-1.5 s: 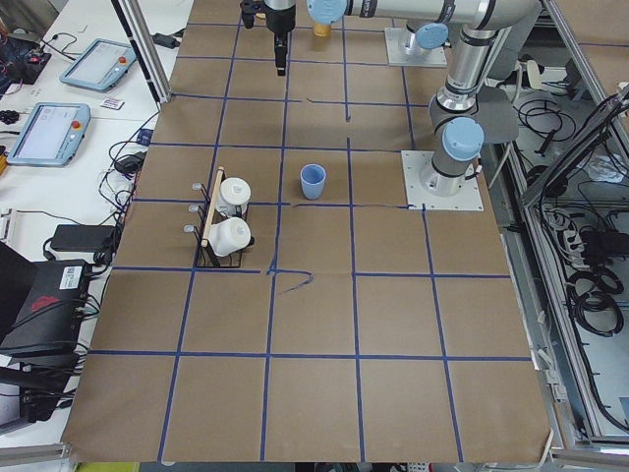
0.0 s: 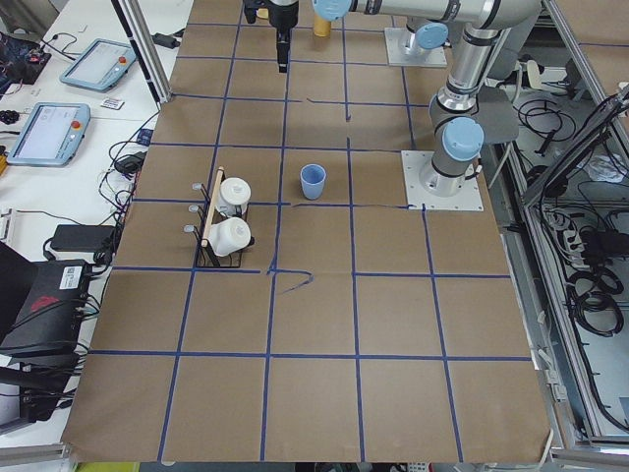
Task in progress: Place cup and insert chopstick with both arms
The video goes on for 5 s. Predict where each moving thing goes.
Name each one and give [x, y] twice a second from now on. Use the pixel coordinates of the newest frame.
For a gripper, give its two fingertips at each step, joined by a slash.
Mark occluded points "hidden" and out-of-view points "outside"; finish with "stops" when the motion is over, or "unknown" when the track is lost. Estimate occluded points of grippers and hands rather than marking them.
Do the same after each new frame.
light blue cup: [313, 182] [313, 182] [313, 182] [313, 182] [313, 182] [313, 182] [313, 182] [310, 178] [307, 175] [303, 164] [288, 109]
robot's left gripper: [284, 73]/[284, 53] [284, 73]/[285, 53] [285, 72]/[285, 52] [285, 73]/[285, 53] [286, 76]/[286, 56] [294, 124]/[293, 103] [306, 168]/[305, 148] [318, 179]/[316, 160] [318, 173]/[317, 169] [305, 157]/[304, 156] [290, 100]/[290, 99]

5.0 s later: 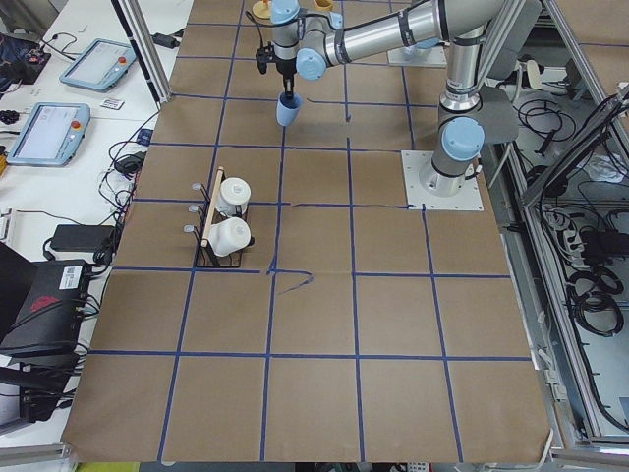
light blue cup: [288, 109] [282, 101] [276, 94] [270, 86] stops
robot's left gripper: [290, 100]/[290, 99] [277, 80]/[277, 79] [274, 79]/[274, 78] [274, 78]/[274, 76] [266, 75]/[268, 65] [258, 54]/[262, 37] [290, 59]/[290, 42] [304, 71]/[305, 53] [293, 74]/[296, 54] stops

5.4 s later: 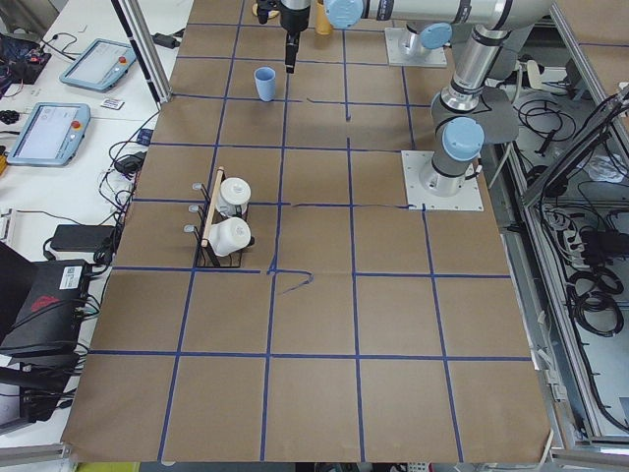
pink chopstick: hidden hidden [255, 44] [257, 51] [260, 63] [260, 69] [255, 67] stops
robot's right gripper: outside [262, 4]/[262, 3] [251, 17]/[252, 16] [252, 29]/[252, 27] [252, 41]/[252, 40] [257, 52]/[257, 50] [254, 44]/[255, 34] [263, 9]/outside outside outside outside

